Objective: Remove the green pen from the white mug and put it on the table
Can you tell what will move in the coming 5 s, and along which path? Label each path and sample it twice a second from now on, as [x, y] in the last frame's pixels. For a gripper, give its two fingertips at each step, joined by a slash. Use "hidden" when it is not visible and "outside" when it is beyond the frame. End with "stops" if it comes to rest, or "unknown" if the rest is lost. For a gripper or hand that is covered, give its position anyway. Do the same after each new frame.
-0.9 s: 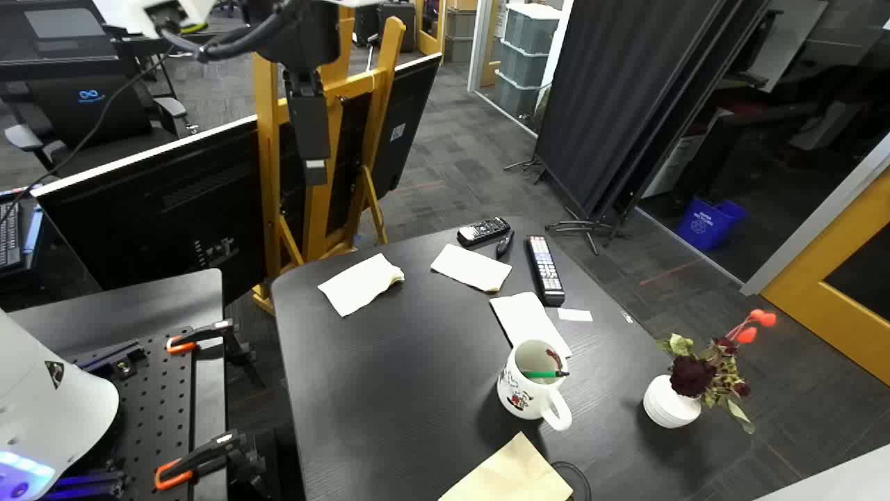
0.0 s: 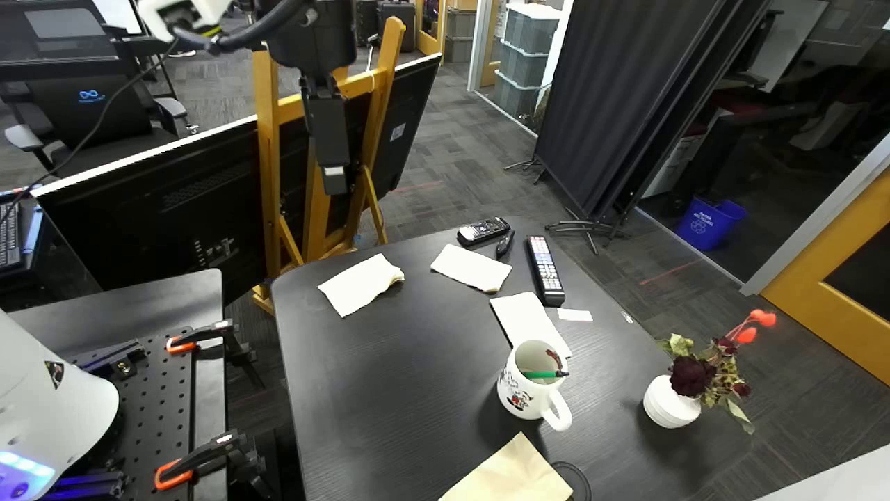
gripper: [339, 189]/[327, 150] [425, 242]/[409, 205] [481, 286]/[471, 247] [496, 298]/[496, 256] [492, 299]/[494, 257] [503, 325]/[512, 280] [502, 366]/[521, 321] [523, 362]/[540, 317] [526, 370]/[540, 332] [535, 363]/[543, 338] [539, 370]/[546, 349]

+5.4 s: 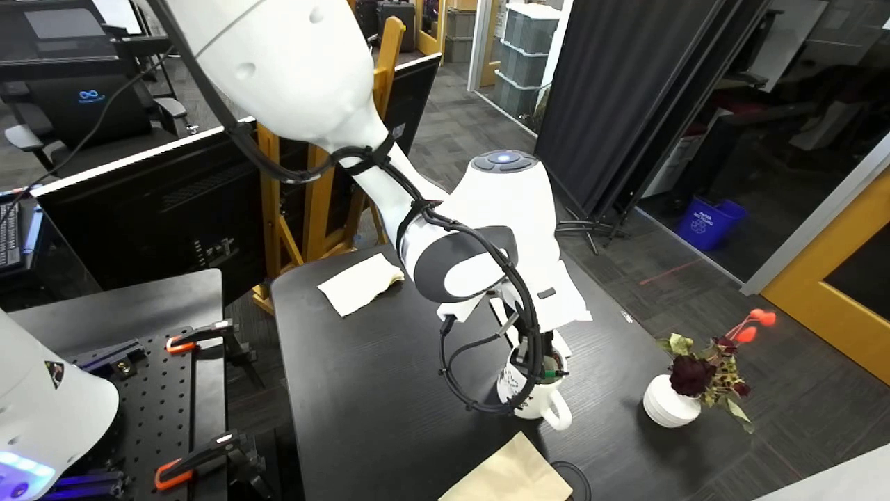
green pen: [540, 374] [540, 374] [540, 374] [550, 362] [572, 335] [587, 296] [531, 257] [461, 253] [418, 274] [413, 302] [407, 329]
gripper: [540, 375]/[547, 354] [546, 382]/[553, 361] [544, 384]/[548, 373] [559, 368]/[561, 362] [583, 337]/[584, 331] [605, 296]/[605, 290] [556, 257]/[556, 251] [464, 239]/[465, 233] [422, 284]/[423, 278] [406, 321]/[408, 315] [410, 329]/[410, 323]

